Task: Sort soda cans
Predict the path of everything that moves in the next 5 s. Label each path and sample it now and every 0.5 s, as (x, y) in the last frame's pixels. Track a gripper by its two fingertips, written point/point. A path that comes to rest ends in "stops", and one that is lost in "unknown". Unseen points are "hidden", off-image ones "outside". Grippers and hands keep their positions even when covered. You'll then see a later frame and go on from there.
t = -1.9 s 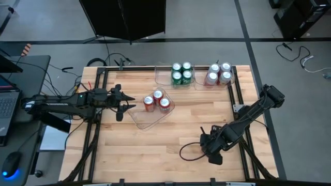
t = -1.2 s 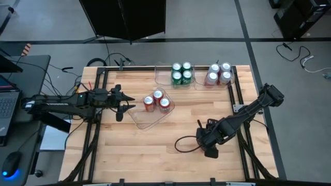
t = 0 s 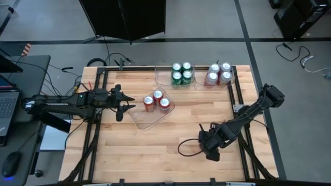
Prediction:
clear plastic tray: (151, 109) (151, 109) (151, 109) (151, 108) (151, 105) (150, 103) (150, 101) (150, 101) (150, 101) (150, 101) (146, 100)
red soda can: hidden (194, 132) (172, 118) (159, 112) hidden hidden hidden (154, 104) (154, 104) (154, 104) (149, 103)
red soda can: (149, 104) (149, 104) (149, 104) (149, 103) (149, 101) (149, 98) (148, 96) (148, 96) (148, 96) (148, 96) (145, 95)
robot's left gripper: (135, 100)/(136, 106) (135, 100)/(136, 106) (135, 100)/(136, 106) (135, 100)/(136, 106) (135, 100)/(136, 106) (135, 100)/(136, 106) (135, 100)/(136, 106) (135, 100)/(136, 106) (137, 103)/(137, 109) (138, 102)/(139, 108) (146, 114)/(145, 121)
robot's right gripper: (209, 149)/(210, 140) (198, 139)/(198, 130) (178, 121)/(178, 111) (163, 114)/(162, 105) (161, 113)/(160, 104) (159, 111)/(158, 102) (157, 109)/(156, 98) (163, 107)/(161, 97) (162, 107)/(162, 106) (175, 105)/(175, 105) (177, 106)/(177, 106)

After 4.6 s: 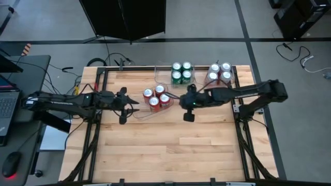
clear plastic tray: (150, 101) (144, 100) (139, 99) (134, 97) (131, 94) (129, 92) (130, 90) (131, 82) (131, 79) (134, 77) (134, 75)
red soda can: (154, 104) (148, 103) (142, 102) (136, 101) (133, 98) (132, 95) (132, 94) (133, 86) (133, 82) (136, 79) (137, 78)
red soda can: (148, 96) (144, 95) (139, 93) (135, 91) (132, 89) (131, 86) (131, 84) (133, 76) (133, 73) (135, 70) (136, 69)
red soda can: (160, 92) (155, 92) (151, 92) (147, 92) (144, 89) (143, 86) (143, 85) (144, 77) (145, 75) (146, 71) (147, 69)
red soda can: (165, 101) (159, 101) (153, 101) (147, 101) (144, 98) (143, 95) (143, 94) (143, 87) (143, 84) (147, 80) (147, 77)
robot's left gripper: (139, 103)/(140, 110) (148, 117)/(147, 124) (152, 121)/(152, 127) (152, 114)/(152, 120) (147, 106)/(149, 110) (145, 105)/(145, 106) (130, 106)/(130, 106) (134, 97)/(134, 97) (137, 93)/(137, 93) (141, 89)/(141, 89) (143, 86)/(143, 86)
robot's right gripper: (179, 105)/(179, 105) (176, 103)/(176, 103) (165, 104)/(165, 104) (154, 103)/(154, 103) (161, 102)/(161, 102) (170, 105)/(170, 105) (173, 107)/(173, 107) stops

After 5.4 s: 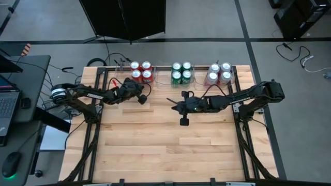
robot's left gripper: (145, 87)/(145, 87) (154, 92)/(154, 92) (156, 92)/(156, 92) (145, 93)/(145, 93) (141, 95)/(141, 95) (134, 93)/(134, 93) (128, 94)/(128, 94) (130, 101)/(130, 101) (129, 99)/(129, 99) (129, 96)/(129, 97) (128, 94)/(128, 95)
robot's right gripper: (172, 108)/(172, 108) (179, 107)/(179, 107) (196, 102)/(196, 102) (200, 101)/(200, 101) (202, 100)/(202, 100) (205, 100)/(205, 100) (206, 100)/(206, 100) (205, 99)/(205, 99) (204, 98)/(204, 98) (207, 94)/(207, 94) (207, 95)/(207, 95)

